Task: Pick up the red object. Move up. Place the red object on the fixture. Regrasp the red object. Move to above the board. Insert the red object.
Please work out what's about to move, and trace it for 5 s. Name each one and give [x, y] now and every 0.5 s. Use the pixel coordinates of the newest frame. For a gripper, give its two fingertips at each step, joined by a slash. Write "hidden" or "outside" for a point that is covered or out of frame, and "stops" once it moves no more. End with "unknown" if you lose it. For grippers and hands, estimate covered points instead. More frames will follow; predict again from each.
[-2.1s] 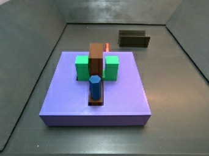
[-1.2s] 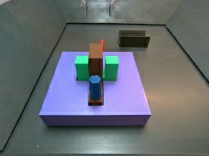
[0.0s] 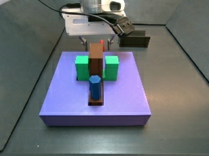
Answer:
red peg: [102, 46] [101, 46] [97, 45] [98, 46] [97, 45] [99, 39] [103, 34] [112, 30] [121, 25] [129, 23] [133, 27]
gripper: [108, 49]/[87, 50] [107, 53]/[87, 54] [102, 52]/[93, 53] [102, 54]/[93, 55] [102, 54]/[92, 55] [103, 44]/[93, 44] [108, 40]/[98, 40] [119, 33]/[109, 33] [131, 23]/[120, 23] [136, 22]/[126, 22] [140, 24]/[130, 24]

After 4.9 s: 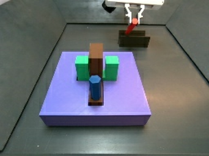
red peg: [132, 26] [138, 29] [138, 31] [137, 33] stops
gripper: [139, 24]/[129, 24] [145, 29]/[135, 28] [145, 31]/[135, 31] [144, 34]/[134, 34] [149, 34]/[128, 34] [155, 19]/[132, 19] [157, 18]/[134, 18] [160, 13]/[137, 12] [161, 12]/[138, 13] [155, 14]/[133, 16] [151, 24]/[129, 26]

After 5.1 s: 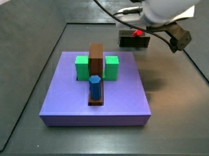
red peg: [137, 33] [137, 33] [137, 33] [137, 33] [137, 33] [137, 33] [138, 32] [138, 31] [145, 6] hidden hidden
gripper: [153, 24]/[131, 26] [151, 25]/[130, 27] [150, 29]/[130, 30] [149, 32]/[128, 33] [147, 33]/[127, 34] [141, 32]/[132, 32] [143, 31]/[133, 31] [145, 29]/[135, 29] [151, 5]/[140, 6] outside outside

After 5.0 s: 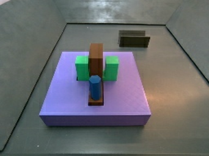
red peg: hidden hidden hidden hidden [100, 0] [105, 2] [101, 14] [99, 28] [101, 36] [100, 36] [96, 38]
gripper: outside outside outside outside outside outside [107, 10]/[92, 9] [103, 30]/[89, 29] [108, 37]/[95, 36] [107, 35]/[94, 34] [102, 37]/[88, 36]

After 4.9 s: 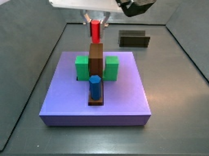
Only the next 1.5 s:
red peg: [96, 37] [97, 39] [96, 47] [98, 48]
gripper: [102, 37]/[89, 35] [104, 38]/[90, 37] [103, 46]/[90, 45] [104, 48]/[91, 46]

